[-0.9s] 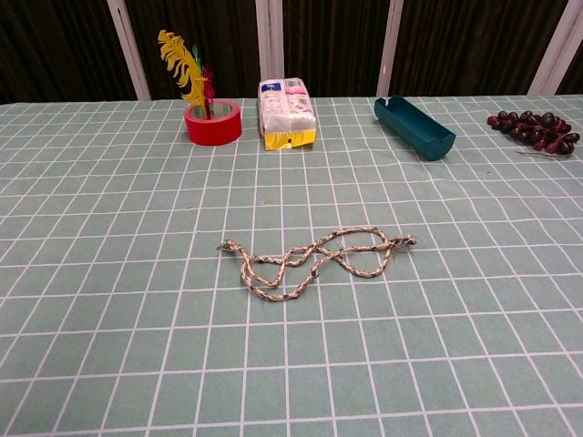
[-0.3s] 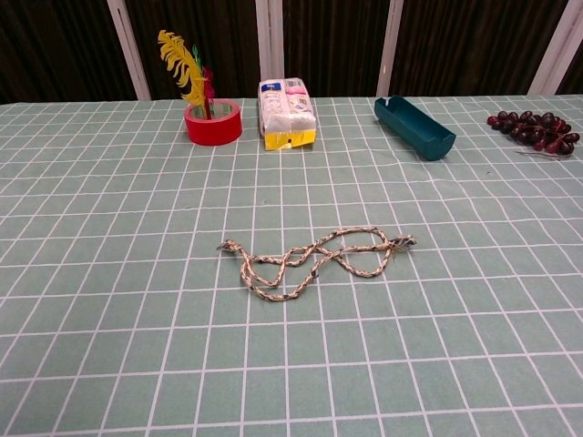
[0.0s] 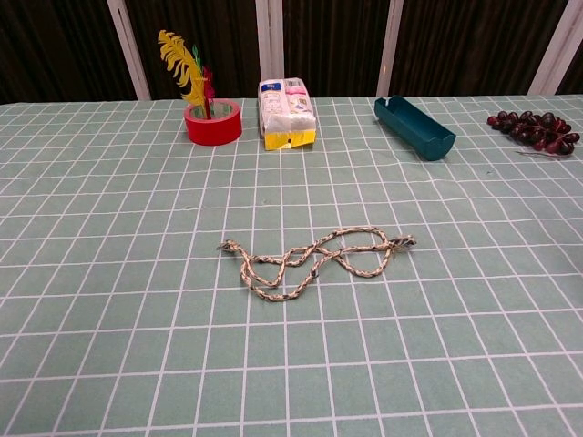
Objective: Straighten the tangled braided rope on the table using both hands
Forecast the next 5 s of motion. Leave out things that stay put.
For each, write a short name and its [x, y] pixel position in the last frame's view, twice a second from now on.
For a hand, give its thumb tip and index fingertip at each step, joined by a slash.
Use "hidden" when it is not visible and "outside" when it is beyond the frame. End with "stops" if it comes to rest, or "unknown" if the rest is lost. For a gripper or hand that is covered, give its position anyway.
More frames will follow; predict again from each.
beige braided rope: [314, 259] [314, 259] [314, 259] [314, 259] [314, 259] [314, 259] [315, 256] [324, 252] [338, 248] stops
left robot hand: outside outside outside outside outside outside outside [16, 211]/[41, 164] [131, 241]/[151, 205] [199, 275]/[212, 242] [227, 281]/[234, 255]
right robot hand: outside [502, 237]/[480, 189] [390, 247]/[386, 225] [372, 246]/[373, 229] [367, 255]/[369, 242] [364, 254]/[368, 247] [367, 232]/[371, 225] [386, 209]/[390, 203] [412, 195]/[416, 188] [419, 196]/[423, 189] [418, 198]/[422, 192]

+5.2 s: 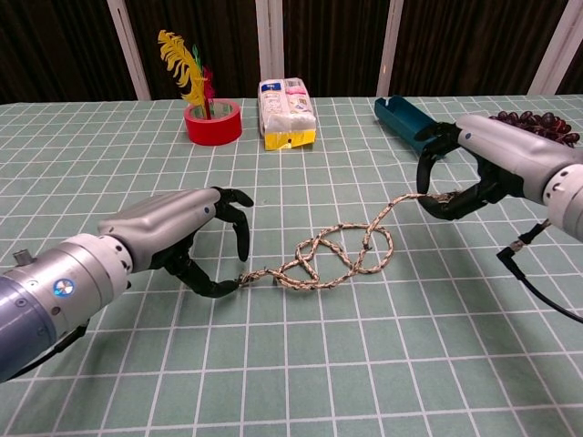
beige braided rope: [343, 250] [341, 249] [341, 249] [343, 240] [320, 227] [282, 212] [282, 210] [291, 200] [296, 199] [307, 223] [329, 242]
left robot hand: [238, 284]/[243, 259] [253, 290]/[257, 269] [257, 286]/[255, 274] [228, 255]/[224, 247] [153, 209]/[147, 201] [47, 174]/[40, 165] [0, 185]/[0, 175] [0, 195]/[0, 185] [0, 216]/[0, 207] [21, 231]/[19, 222] [5, 233]/[16, 199]
right robot hand: [418, 199]/[422, 193] [416, 196]/[420, 190] [420, 197]/[424, 191] [440, 185]/[443, 179] [480, 168]/[484, 162] [531, 156]/[535, 149] [564, 151]/[568, 143] [581, 141]/[581, 134] outside outside outside

